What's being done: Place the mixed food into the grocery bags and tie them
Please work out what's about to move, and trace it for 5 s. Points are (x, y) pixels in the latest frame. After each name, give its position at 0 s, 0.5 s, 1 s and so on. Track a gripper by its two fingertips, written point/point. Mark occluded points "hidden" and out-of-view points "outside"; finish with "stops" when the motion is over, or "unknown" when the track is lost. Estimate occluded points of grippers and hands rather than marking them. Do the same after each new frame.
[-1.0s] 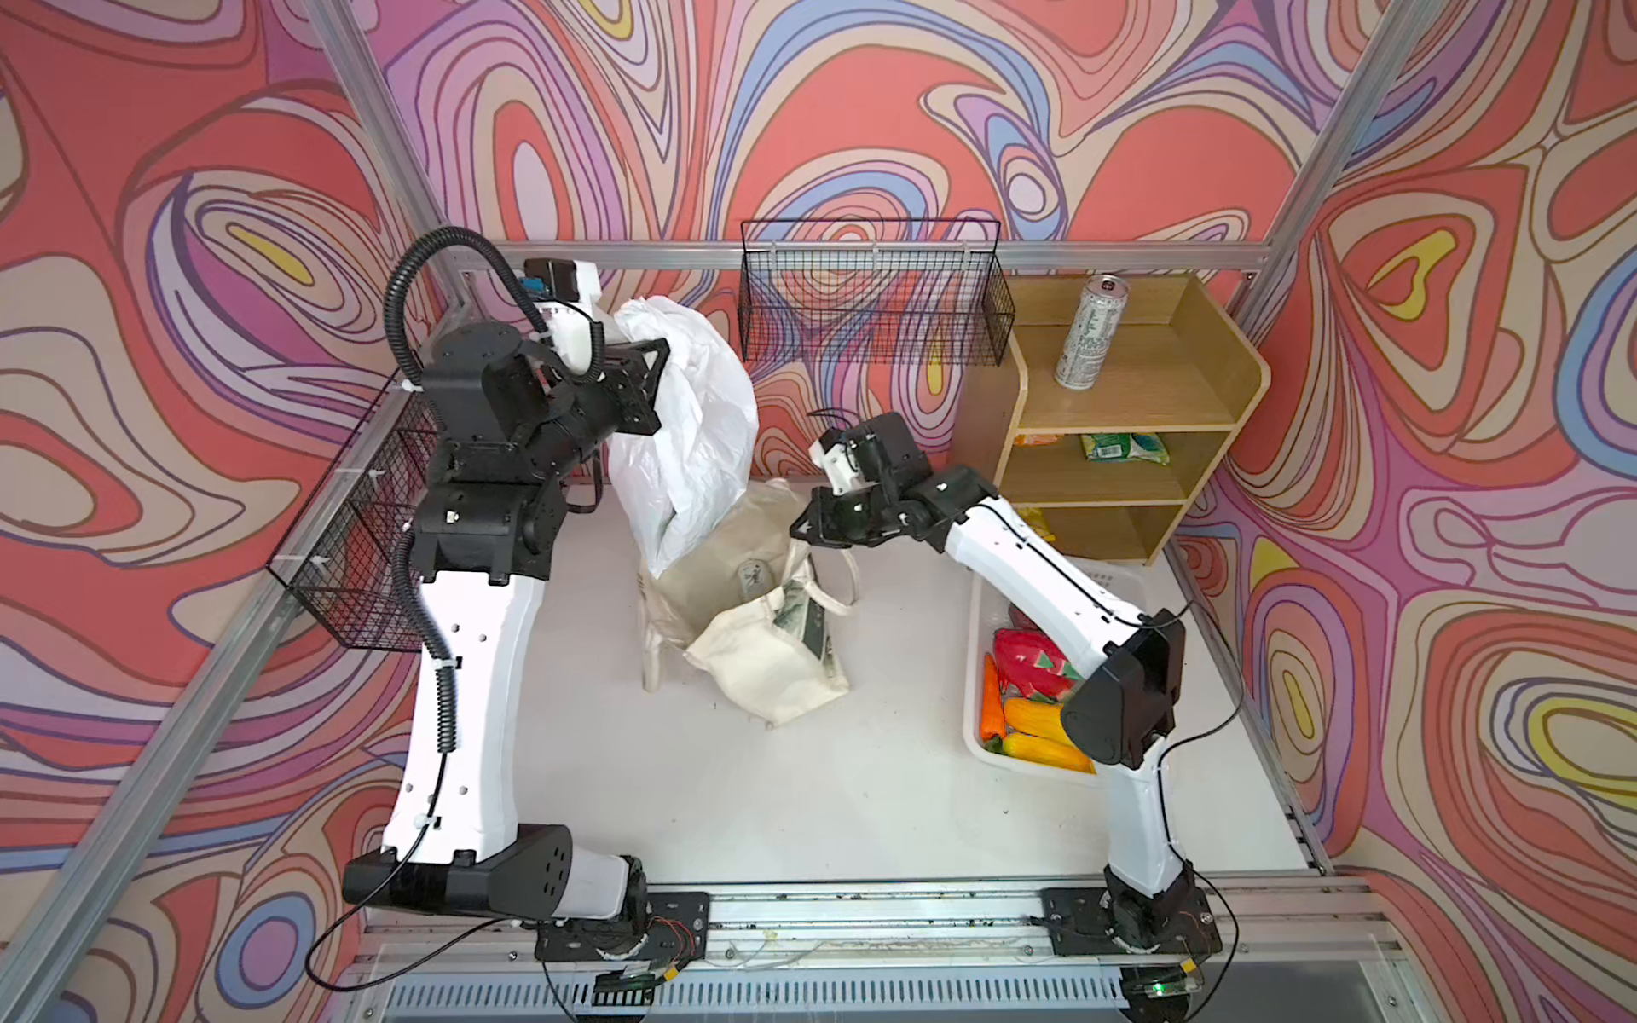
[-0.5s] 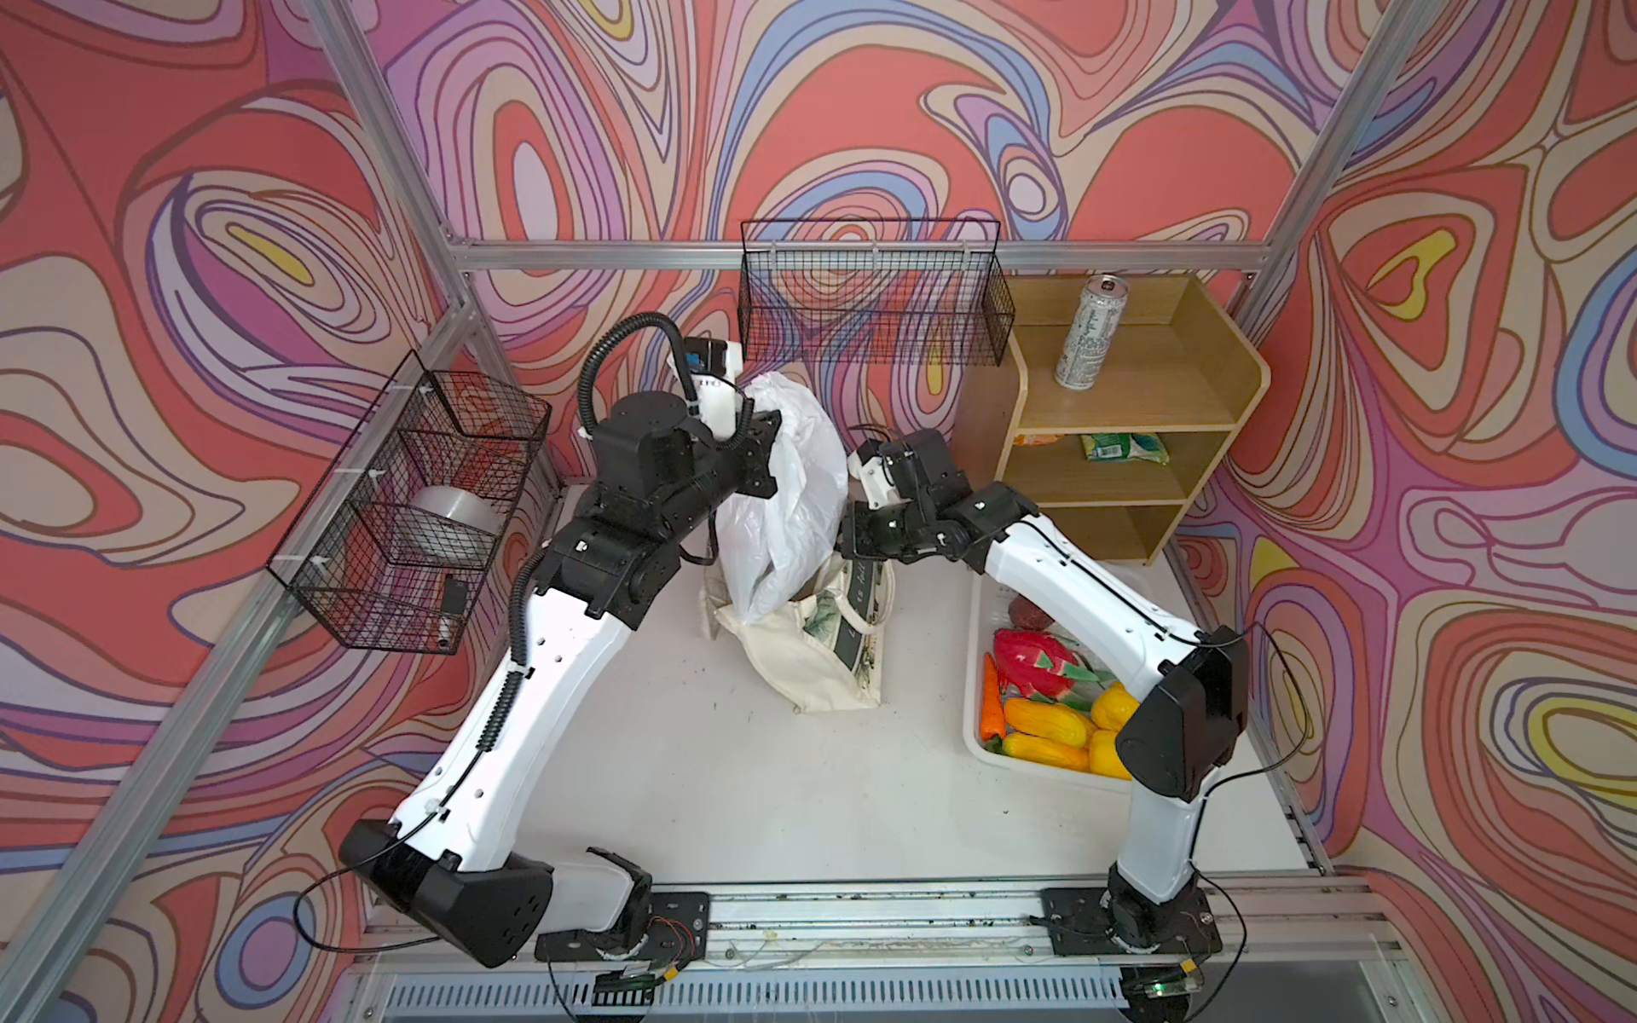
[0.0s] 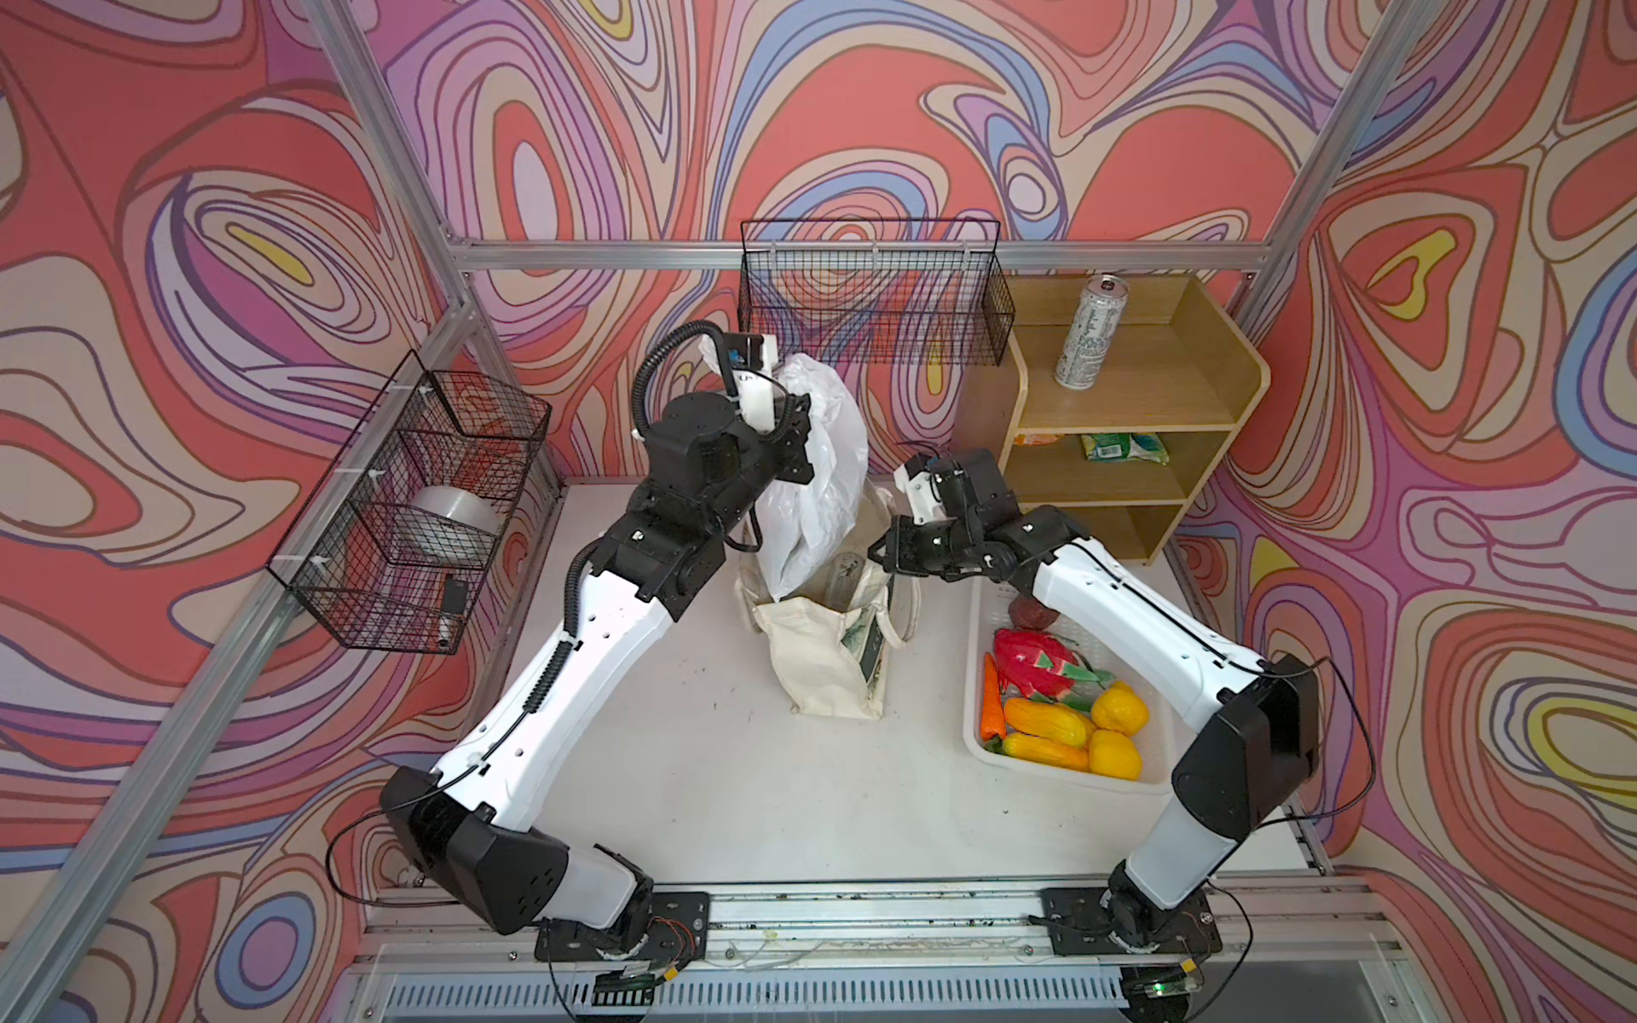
white plastic bag: (811, 478) (830, 509) (849, 540) (863, 569) (857, 588) (857, 586) (859, 572) stops
cream canvas tote bag: (829, 609) (838, 606) (847, 603) (854, 601) (854, 601) (854, 601) (858, 592) stops
robot's left gripper: (808, 398)/(808, 398) (867, 503)/(867, 503) (873, 555)/(873, 555) (884, 575)/(884, 575) (888, 620)/(889, 620) (877, 557)/(908, 561) (772, 516)/(814, 517) (824, 545)/(825, 545) (848, 552)/(849, 552) (794, 507)/(854, 503) (632, 538)/(703, 530)
robot's right gripper: (871, 552)/(871, 553) (906, 561)/(906, 561) (906, 559)/(906, 560) (908, 562)/(908, 562) (910, 566)/(911, 567) (911, 564)/(912, 564) (912, 565)/(913, 565) (904, 549)/(905, 549) (870, 549)/(870, 549) (904, 499)/(952, 515) (1018, 511)/(1080, 532)

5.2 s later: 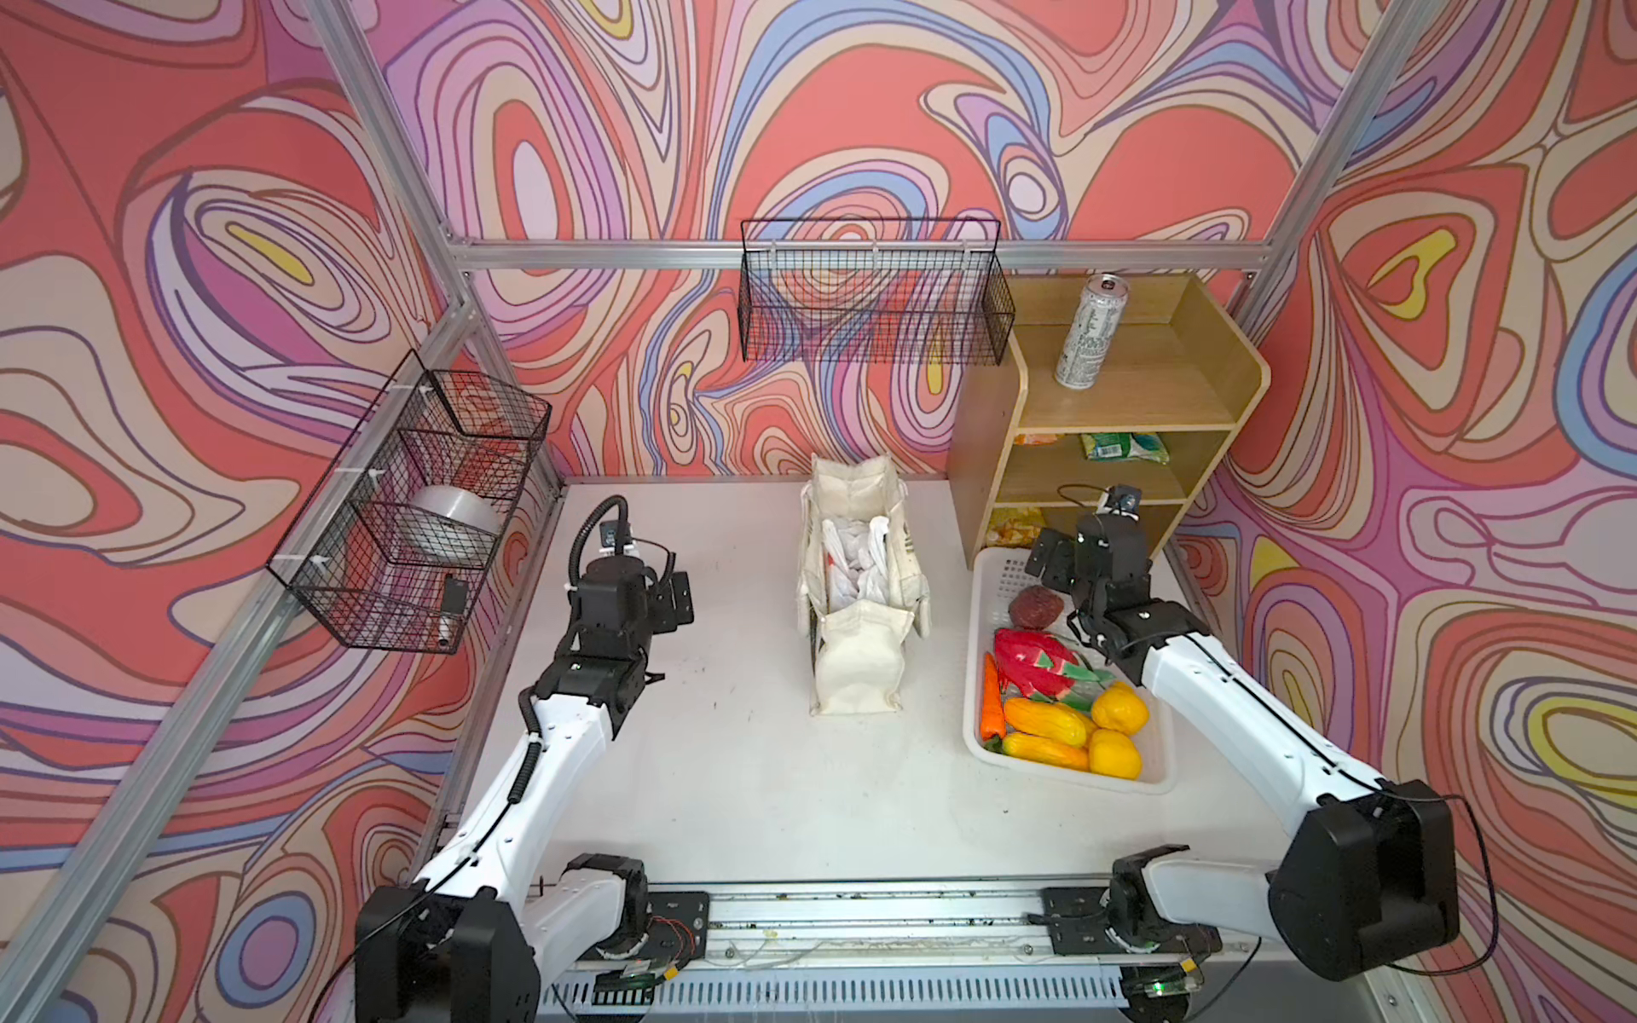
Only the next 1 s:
robot's left gripper: (605, 582)/(674, 574) (602, 638)/(665, 629) (621, 629)/(682, 623)
robot's right gripper: (1046, 537)/(1111, 557) (1051, 577)/(1115, 592) (1053, 579)/(1116, 593)

